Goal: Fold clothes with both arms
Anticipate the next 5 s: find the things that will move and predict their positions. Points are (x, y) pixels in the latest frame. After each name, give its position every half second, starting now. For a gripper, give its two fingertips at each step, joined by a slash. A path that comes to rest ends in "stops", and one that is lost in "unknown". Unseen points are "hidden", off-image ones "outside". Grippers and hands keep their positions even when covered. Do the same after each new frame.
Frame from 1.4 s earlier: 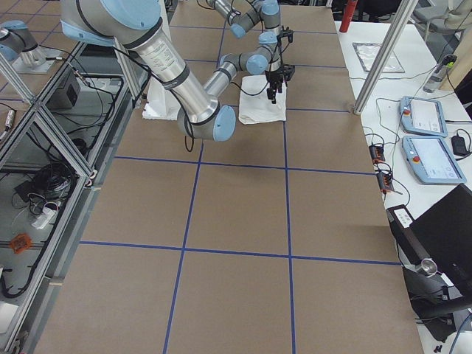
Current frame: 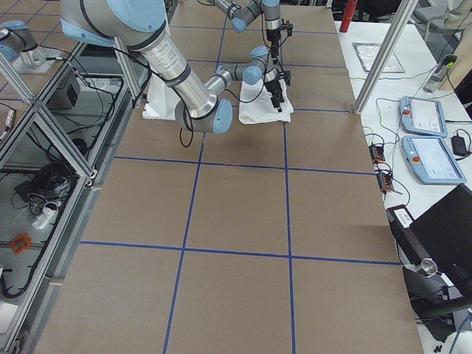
robot's left gripper: (277, 57)/(275, 64) (276, 57)/(274, 64) (270, 65)/(270, 73) (273, 74)/(274, 83) (280, 75)/(281, 84) (291, 69)/(294, 79) (297, 60)/(299, 70) (289, 42)/(288, 50) (287, 16)/(283, 24) outside/(276, 2) outside/(267, 0)
robot's right gripper: (282, 103)/(280, 112) (302, 102)/(301, 112) (302, 100)/(301, 110) (299, 101)/(298, 112) (298, 102)/(298, 112) (298, 102)/(297, 113) (298, 101)/(297, 112) (299, 101)/(299, 113) (298, 126)/(303, 141) (285, 183)/(294, 203) (259, 219)/(267, 243)

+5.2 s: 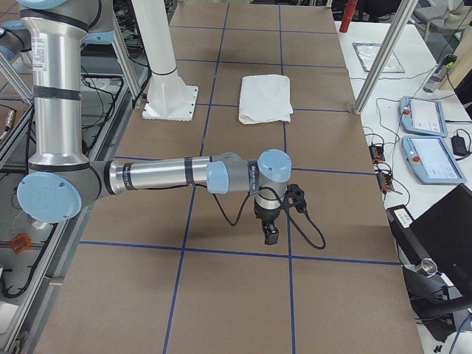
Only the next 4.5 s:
robot's right gripper: (255, 222)/(262, 246) (256, 223)/(260, 247) (256, 223)/(260, 247) (255, 223)/(259, 247) (254, 215)/(258, 239) (251, 215)/(255, 239) (251, 215)/(255, 239) (251, 216)/(255, 240) (243, 223)/(246, 248) (242, 223)/(246, 248)

